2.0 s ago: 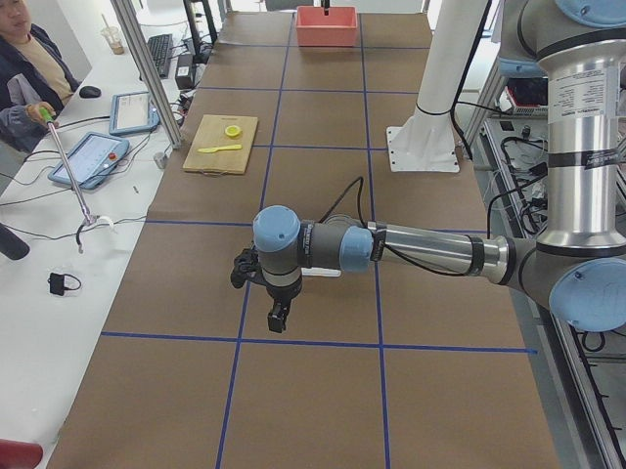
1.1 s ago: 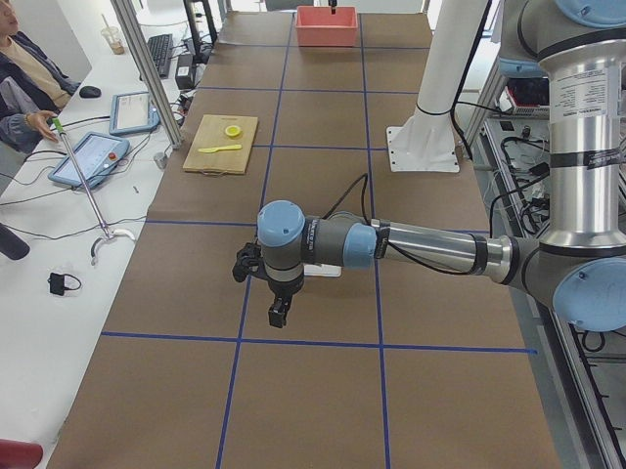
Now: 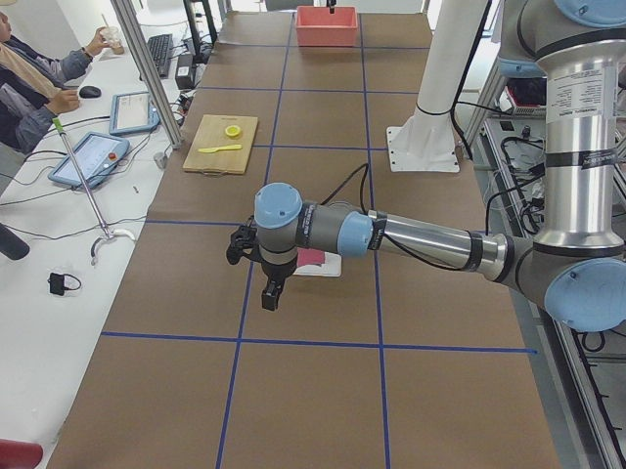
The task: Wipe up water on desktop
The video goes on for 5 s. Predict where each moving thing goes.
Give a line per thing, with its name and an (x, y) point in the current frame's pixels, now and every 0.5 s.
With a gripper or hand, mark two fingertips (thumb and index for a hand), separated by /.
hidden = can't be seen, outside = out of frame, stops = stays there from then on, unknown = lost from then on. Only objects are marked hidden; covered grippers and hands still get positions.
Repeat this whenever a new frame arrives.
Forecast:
plastic cup with straw: (113, 40) (80, 48) (59, 52) (51, 52) (50, 51) (49, 50) (50, 50) (73, 46) (96, 43) (111, 41) (120, 39)
hand on the left: (74, 92)/(79, 99) (74, 91)/(79, 98) (75, 91)/(80, 98) (75, 92)/(81, 98) (76, 92)/(81, 98) (76, 92)/(82, 99) (76, 92)/(82, 99) (77, 92)/(83, 98) (77, 92)/(83, 98) (83, 88)/(91, 94) (87, 85)/(97, 92)
hand on the right: (110, 44)/(113, 34) (76, 49)/(84, 40) (56, 51)/(58, 40) (51, 50)/(45, 37) (50, 50)/(44, 35) (49, 49)/(43, 34) (50, 49)/(44, 33) (71, 47)/(73, 35) (91, 45)/(101, 38) (90, 50)/(96, 47) (88, 59)/(93, 60)
robot's left gripper: (274, 306)/(286, 275) (280, 310)/(291, 278) (281, 288)/(287, 256) (284, 262)/(289, 232) (290, 255)/(294, 227) (292, 251)/(295, 226) (293, 249)/(295, 228) (293, 250)/(295, 231) stops

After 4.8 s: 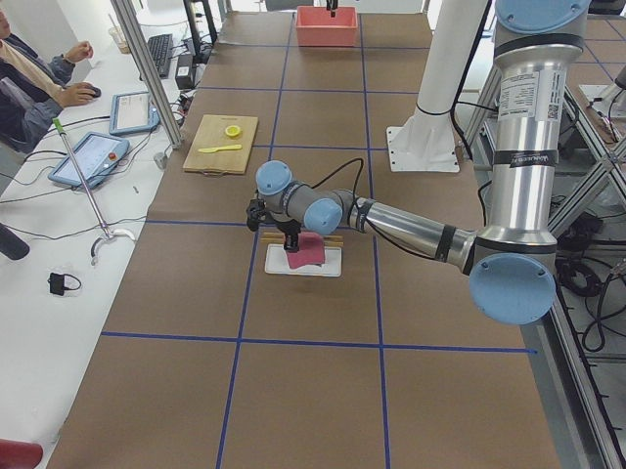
pink cloth: (306, 250) (306, 250) (305, 249) (301, 206) (298, 163) (295, 125) (296, 110) (298, 95) (303, 95) (308, 96) (310, 94)
hand on the right: (89, 53)/(93, 54) (85, 70)/(92, 71) (81, 87)/(92, 88) stops
robot's left gripper: (296, 250)/(298, 233) (298, 246)/(298, 237) (299, 241)/(299, 240) (300, 223)/(300, 222) (287, 160)/(287, 159) (291, 106)/(291, 105) (296, 86)/(296, 86) (295, 83)/(295, 82) (299, 85)/(299, 85) (305, 85)/(305, 84) (307, 83)/(307, 83)
robot's right gripper: (335, 19)/(331, 13) (336, 19)/(331, 13) (336, 19)/(331, 13) (335, 19)/(331, 13) (330, 21)/(325, 16) (324, 36)/(318, 33) (323, 58)/(316, 55) (333, 76)/(323, 72) (341, 85)/(329, 81) (339, 87)/(327, 80) (338, 90)/(327, 82)

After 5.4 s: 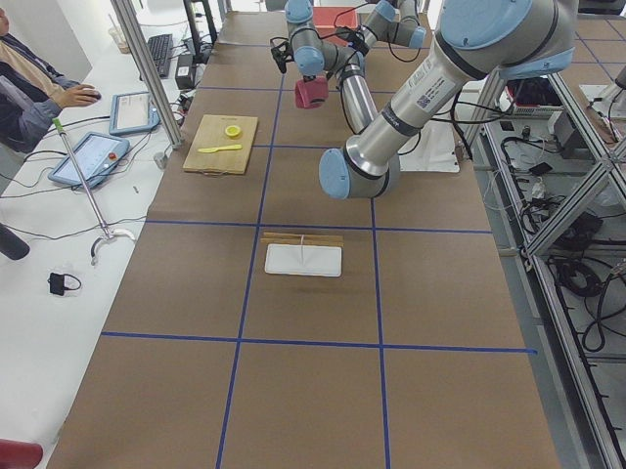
pink cloth: (311, 93) (314, 91) (315, 91) (316, 91) (316, 89) (314, 83) (308, 62) (300, 38) (305, 41) (314, 59) (323, 84)
robot's left gripper: (308, 82)/(307, 81) (311, 80)/(310, 79) (312, 78)/(312, 78) (313, 77)/(312, 76) (313, 76)/(312, 75) (301, 88)/(294, 73) (288, 105)/(280, 86) (284, 125)/(277, 104) (283, 140)/(277, 117) (273, 158)/(270, 134) (272, 159)/(270, 134)
robot's right gripper: (337, 90)/(326, 82) (333, 90)/(324, 83) (327, 87)/(319, 81) (324, 88)/(319, 84) (323, 85)/(322, 85) (322, 81)/(321, 80) (315, 62)/(314, 62) (304, 27)/(304, 26) (307, 25)/(307, 25) (321, 60)/(321, 60) (328, 91)/(328, 91)

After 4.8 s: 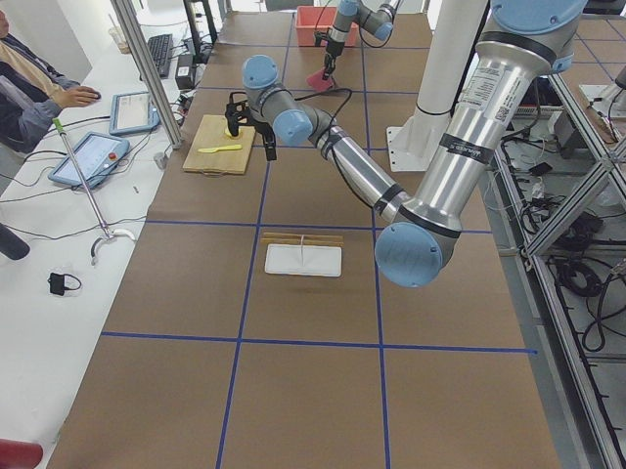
pink cloth: (322, 82) (324, 88) (326, 94) (328, 96) (329, 96) (330, 95) (329, 91) (327, 85) (325, 79) (322, 60) (320, 36)
robot's left gripper: (272, 159)/(269, 134) (272, 160)/(269, 135) (270, 165)/(269, 140) (255, 208)/(261, 181) (247, 254)/(257, 225) (244, 265)/(255, 236) (245, 268)/(255, 238) (246, 270)/(256, 239) (247, 269)/(256, 239) stops
robot's right gripper: (326, 81)/(326, 80) (333, 104)/(332, 104) (331, 95)/(331, 94) (330, 75)/(330, 74) (331, 65)/(330, 65) (332, 86)/(332, 85) (339, 109)/(339, 108) (338, 103)/(338, 103) (333, 86)/(333, 85) (325, 60)/(324, 60) (323, 21)/(322, 20)

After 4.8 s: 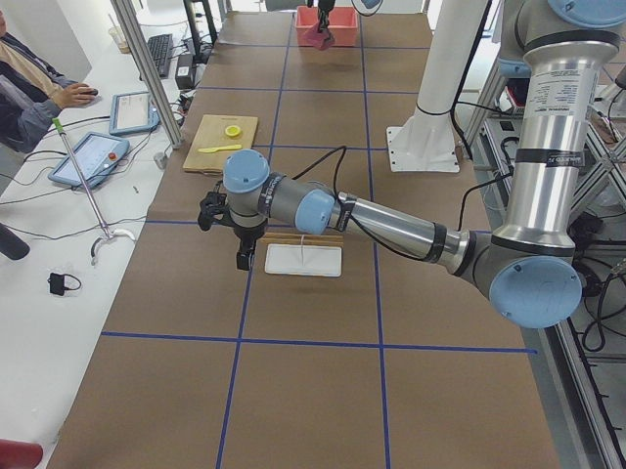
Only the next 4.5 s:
robot's left gripper: (248, 266)/(257, 235) (248, 264)/(257, 234) (250, 259)/(259, 229) (249, 261)/(258, 231) (242, 283)/(255, 254) (258, 311)/(268, 279) (265, 311)/(271, 279) (269, 307)/(276, 275) (270, 308)/(277, 276) (273, 312)/(279, 280)
robot's right gripper: (322, 34)/(322, 33) (325, 4)/(325, 3) (331, 1)/outside (331, 3)/outside (321, 6)/outside stops

